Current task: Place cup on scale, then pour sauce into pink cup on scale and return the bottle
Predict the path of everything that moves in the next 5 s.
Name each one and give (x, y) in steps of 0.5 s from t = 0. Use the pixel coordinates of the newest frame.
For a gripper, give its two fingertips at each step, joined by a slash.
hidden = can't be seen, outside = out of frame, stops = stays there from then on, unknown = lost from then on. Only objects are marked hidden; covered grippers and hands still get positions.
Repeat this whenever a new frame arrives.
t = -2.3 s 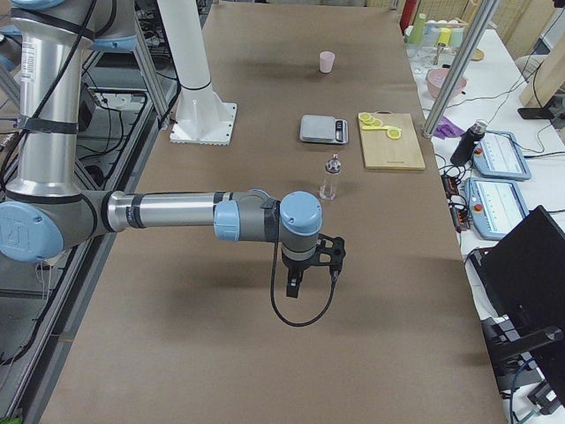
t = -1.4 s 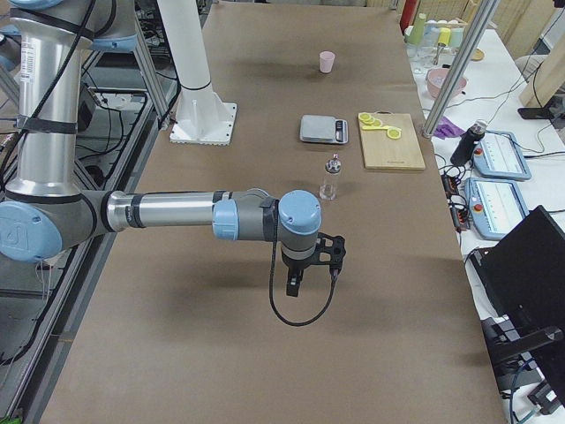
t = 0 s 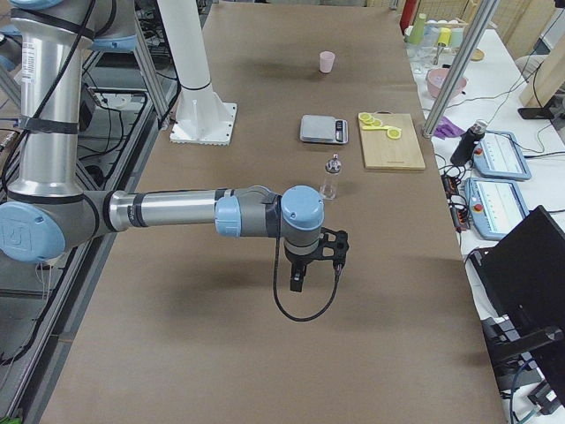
pink plastic cup: (327, 62) (327, 62) (327, 62) (327, 62) (327, 62) (327, 62) (327, 62) (328, 61) (331, 60) (333, 59) (330, 75)
robot's left gripper: outside outside outside (328, 12)/(331, 18) (326, 35)/(330, 42) (322, 49)/(326, 57) (322, 55)/(325, 61) (322, 58)/(324, 62) (323, 60)/(323, 60) (330, 54)/(330, 54) (322, 71)/(322, 71)

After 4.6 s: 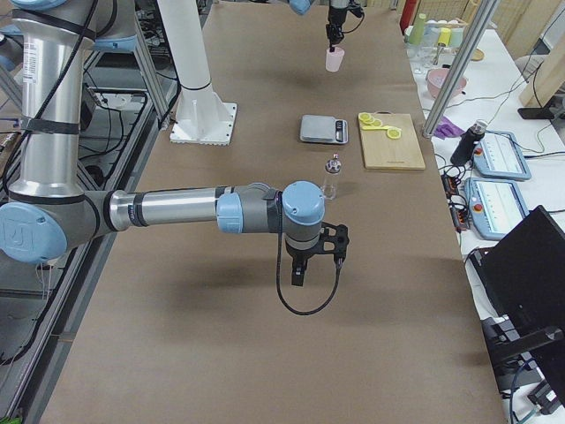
pink plastic cup: (334, 59) (329, 81) (324, 103) (320, 114) (319, 116) hidden hidden hidden hidden (318, 117) (318, 117)
robot's left gripper: (330, 56)/(331, 56) (320, 79)/(320, 79) (320, 104)/(320, 105) (313, 112)/(313, 112) (314, 113)/(314, 113) (312, 104)/(318, 109) (308, 79)/(317, 87) (314, 66)/(323, 73) (318, 61)/(327, 69) stops
robot's right gripper: (303, 248)/(299, 279) (305, 244)/(302, 274) (308, 238)/(306, 268) (308, 234)/(307, 264) (308, 233)/(307, 263) (312, 212)/(314, 241) (325, 160)/(338, 184) (325, 152)/(340, 173) (314, 156)/(326, 177) (307, 157)/(317, 175) (308, 169)/(317, 186)

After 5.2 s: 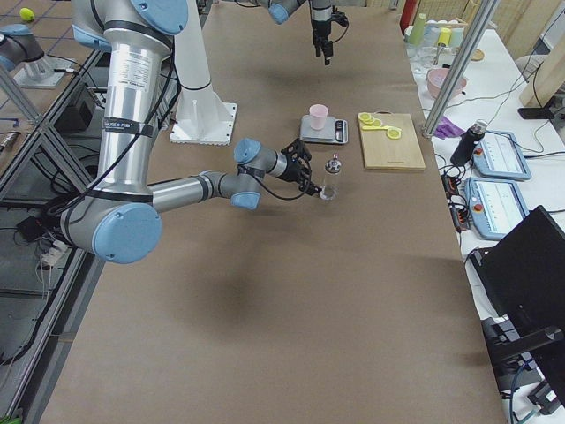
clear glass sauce bottle: (330, 179) (330, 179) (330, 179) (330, 179) (331, 179) (331, 179) (331, 179) (332, 177) (336, 173) (339, 164) (341, 154)
robot's right gripper: (311, 174)/(321, 191) (311, 174)/(320, 190) (316, 171)/(324, 187) (318, 176)/(325, 191) (321, 174)/(329, 188) (323, 178)/(330, 192) (326, 179)/(333, 193) (329, 177)/(336, 190) (335, 174)/(340, 184) (341, 165)/(349, 173) (347, 152)/(357, 153)

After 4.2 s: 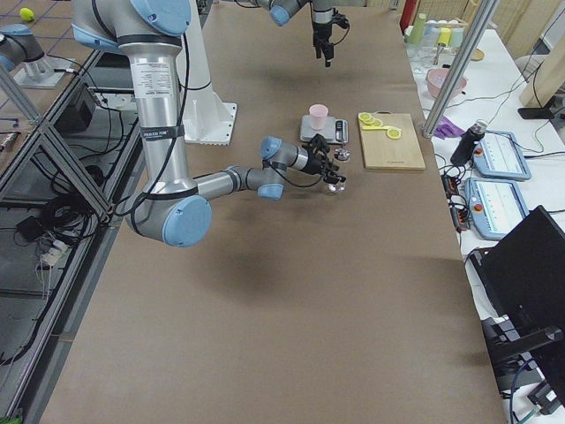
clear glass sauce bottle: (338, 170) (340, 159) (341, 149) (341, 140) (337, 137) (333, 133) (333, 128) (335, 123) stops
robot's left gripper: (318, 64)/(326, 72) (320, 61)/(329, 69) (323, 53)/(328, 61) (325, 39)/(326, 49) (327, 31)/(327, 42) stops
robot's right gripper: (339, 171)/(345, 181) (344, 157)/(353, 162) (348, 151)/(357, 149) (341, 147)/(350, 141) (335, 142)/(343, 133) (334, 141)/(341, 129) (335, 132)/(342, 119) (338, 130)/(344, 116) stops

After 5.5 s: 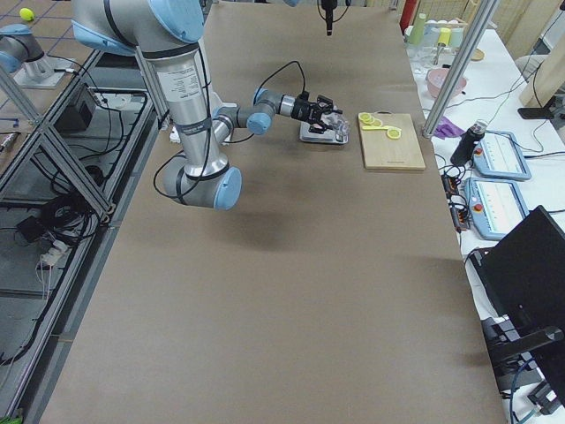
clear glass sauce bottle: (335, 122) (338, 121) (340, 120) (347, 135) (356, 164) (358, 179) (358, 186) (356, 190) stops
robot's right gripper: (338, 130)/(343, 115) (337, 131)/(343, 121) (341, 128)/(348, 126) (346, 139)/(353, 144) (356, 165)/(362, 174) (360, 180)/(366, 191) (359, 187)/(364, 199) (358, 185)/(363, 200) (357, 183)/(362, 202) (345, 180)/(351, 199) (324, 169)/(330, 189)

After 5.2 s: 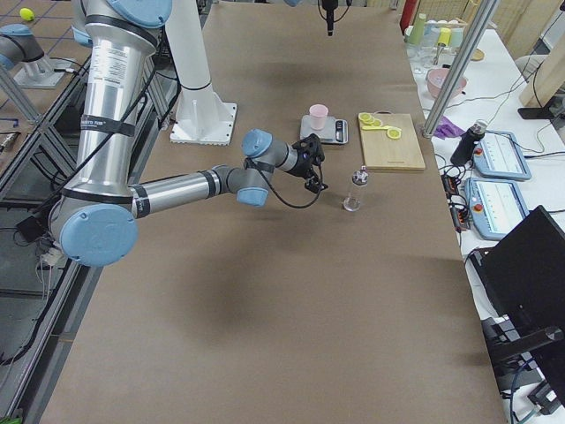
robot's left gripper: (329, 30)/(329, 41) (328, 30)/(329, 41) (329, 30)/(329, 41) (328, 30)/(328, 41) (330, 25)/(330, 36) (331, 7)/(331, 16) outside/(319, 3) outside/(310, 4) stops
robot's right gripper: (320, 166)/(327, 188) (330, 176)/(337, 200) (340, 204)/(348, 233) (328, 237)/(330, 267) (316, 248)/(314, 278) (312, 252)/(309, 283) (306, 264)/(303, 294) (301, 255)/(296, 286) (305, 250)/(301, 281) (316, 246)/(315, 276) (320, 246)/(319, 277)

